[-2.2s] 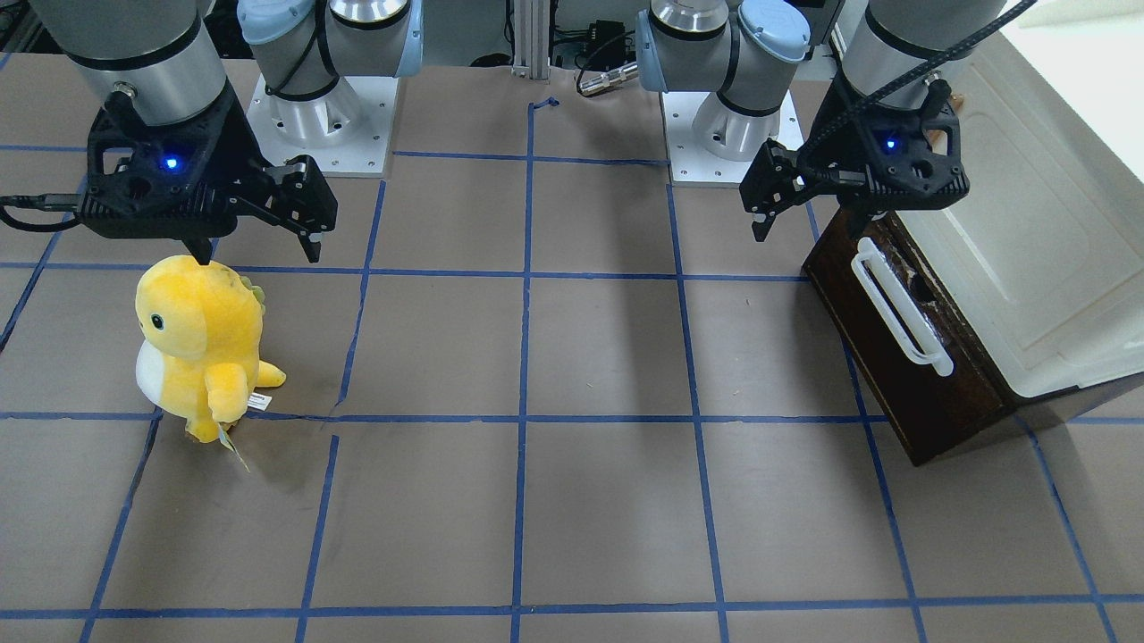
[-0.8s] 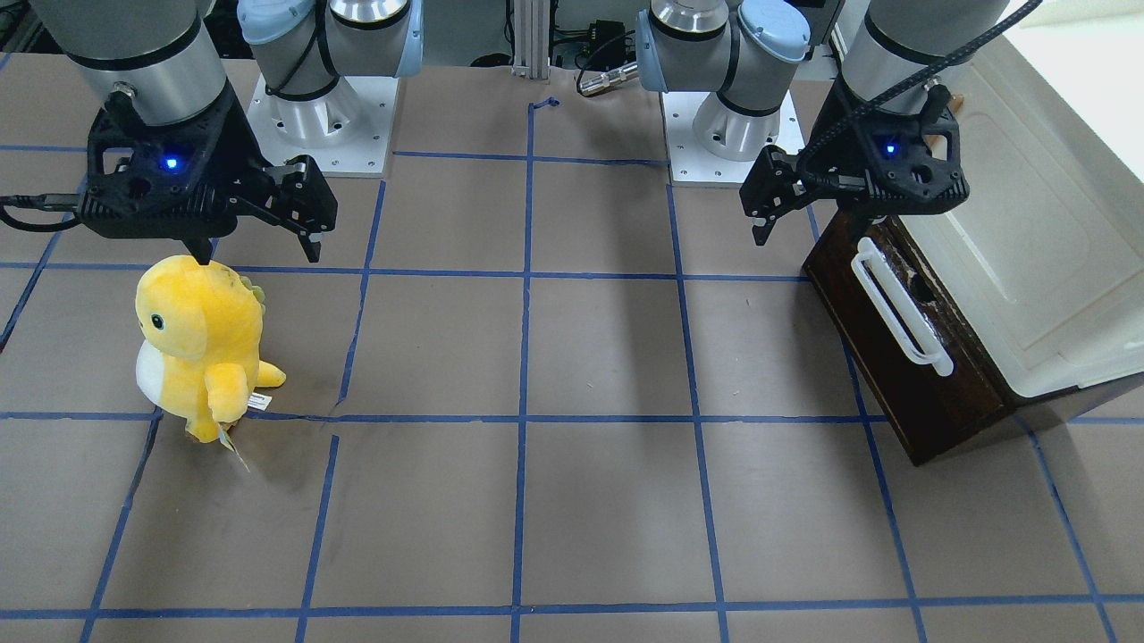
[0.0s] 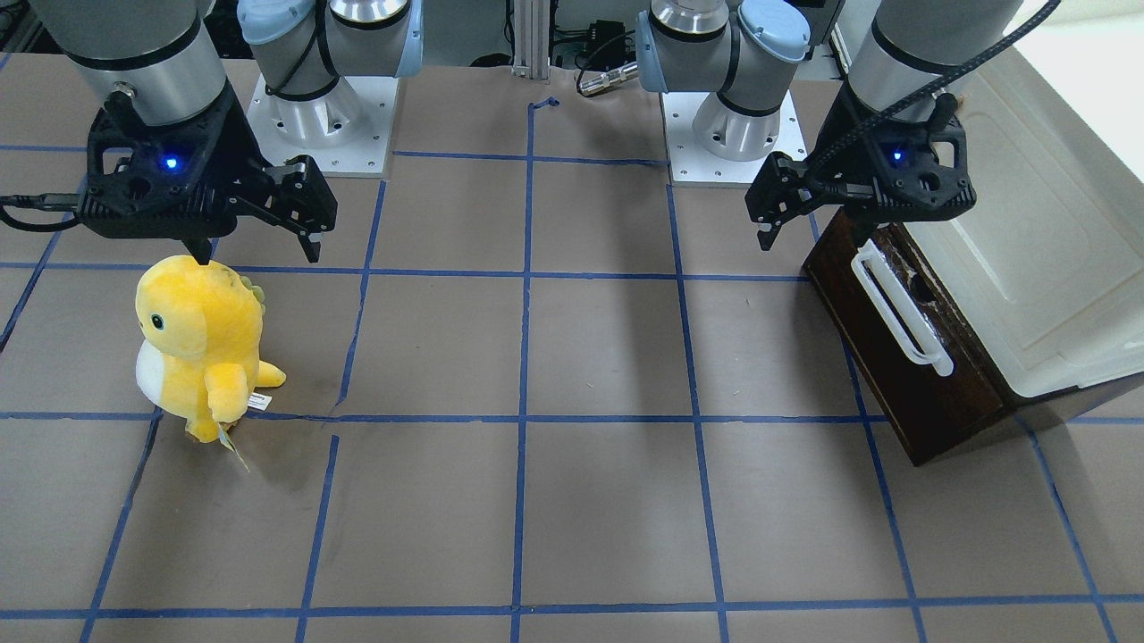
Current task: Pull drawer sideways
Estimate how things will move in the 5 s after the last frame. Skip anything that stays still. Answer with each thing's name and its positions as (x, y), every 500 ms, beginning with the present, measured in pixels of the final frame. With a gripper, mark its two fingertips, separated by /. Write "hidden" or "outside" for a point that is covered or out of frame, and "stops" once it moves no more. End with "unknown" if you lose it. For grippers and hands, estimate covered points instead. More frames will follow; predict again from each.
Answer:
robot's left gripper: (849, 243)/(765, 246) (850, 251)/(767, 256) (864, 271)/(787, 293) (880, 268)/(804, 295) (900, 278)/(831, 315) (891, 303)/(831, 343) (907, 308)/(848, 349) (899, 314)/(850, 349) (898, 310)/(852, 341) (896, 306)/(856, 333) (895, 304)/(856, 330)

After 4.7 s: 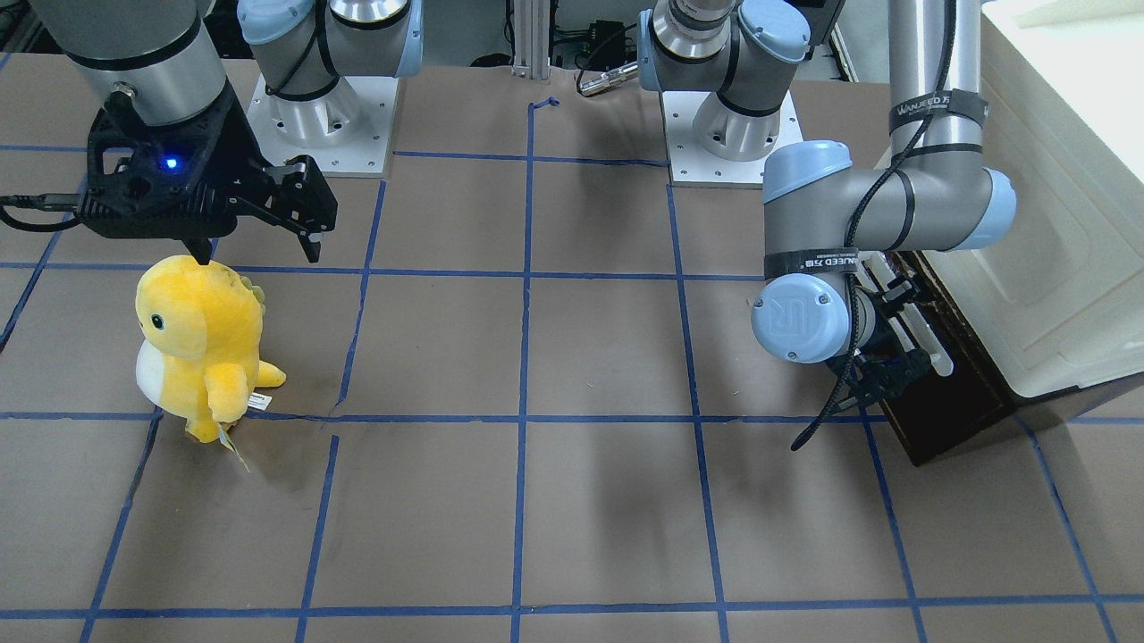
robot's left gripper: (896, 304)/(856, 331) (894, 304)/(857, 329) (894, 305)/(857, 330) (894, 306)/(857, 330) (895, 305)/(858, 330) (895, 305)/(862, 326) (895, 302)/(863, 324) (895, 303)/(866, 322) (895, 304)/(868, 321) (889, 307)/(876, 316) (890, 306)/(879, 313)

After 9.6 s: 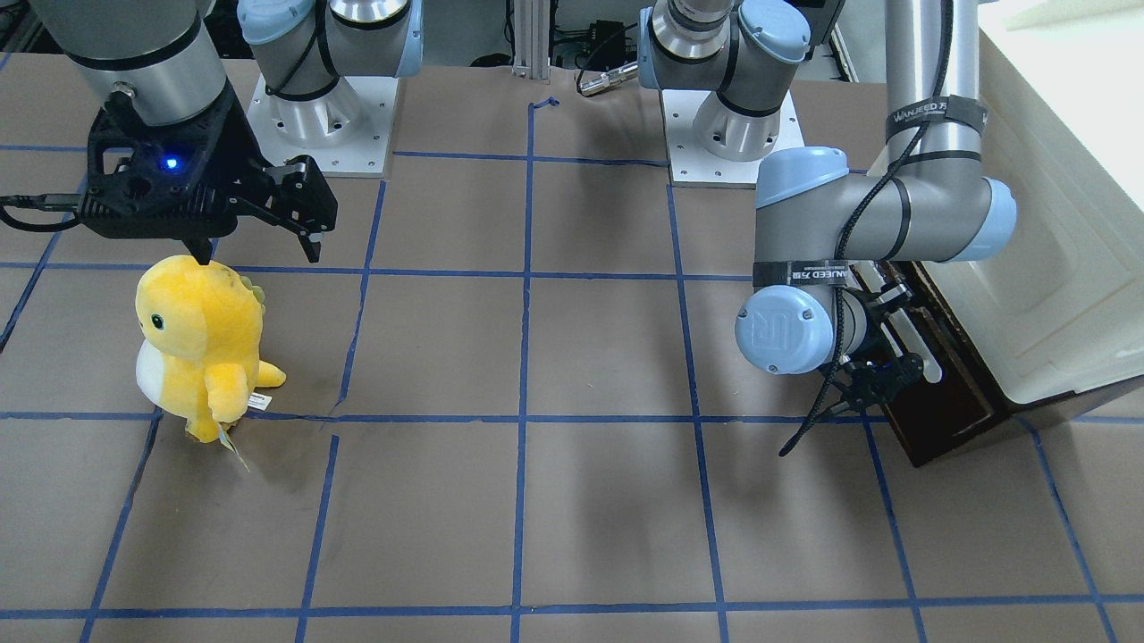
robot's left gripper: (881, 311)/(871, 318) (883, 301)/(872, 308) (880, 299)/(870, 305) (875, 301)/(865, 308) (867, 303)/(857, 310) (862, 307)/(852, 314) (851, 315)/(841, 322) (842, 322)/(832, 329) (838, 323)/(828, 330) (844, 315)/(834, 322) (844, 311)/(833, 318)

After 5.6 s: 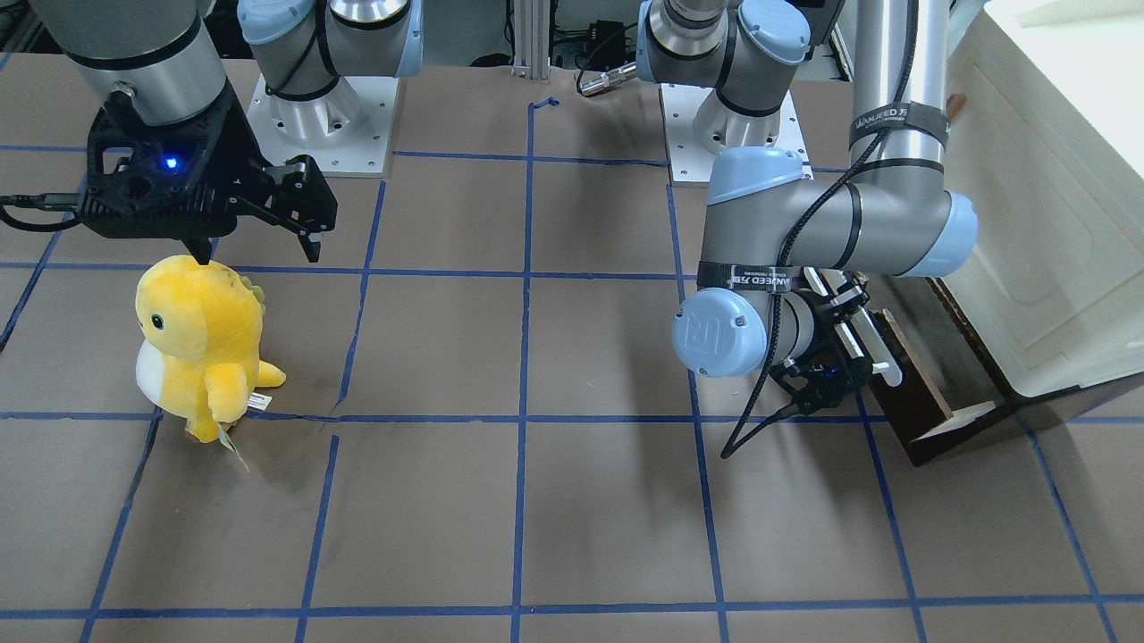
robot's left gripper: (844, 312)/(834, 319) (845, 315)/(835, 322) (841, 318)/(831, 325) (834, 322)/(824, 329) (828, 327)/(818, 333) (830, 320)/(820, 327) (830, 313)/(820, 319) (830, 318)/(820, 324) (826, 321)/(816, 328) (820, 323)/(810, 329) (821, 322)/(806, 332)

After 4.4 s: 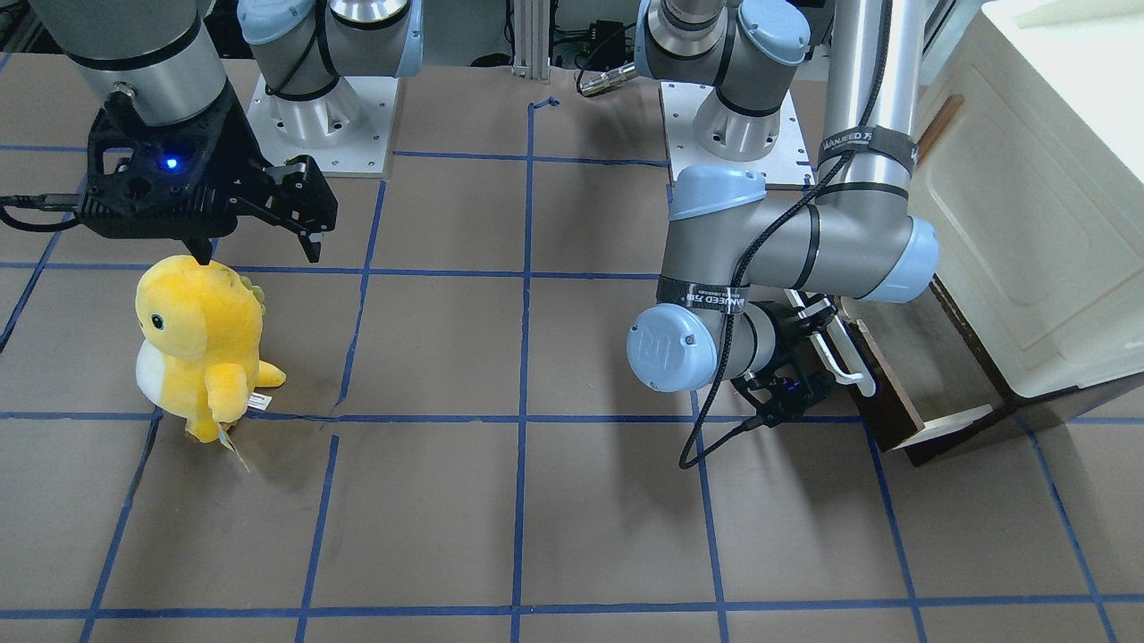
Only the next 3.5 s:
robot's left gripper: (820, 323)/(810, 329) (820, 322)/(806, 332) (837, 310)/(786, 341) (831, 296)/(752, 331) (823, 303)/(735, 323) (871, 243)/(776, 246) (871, 220)/(778, 216) (871, 224)/(779, 222)

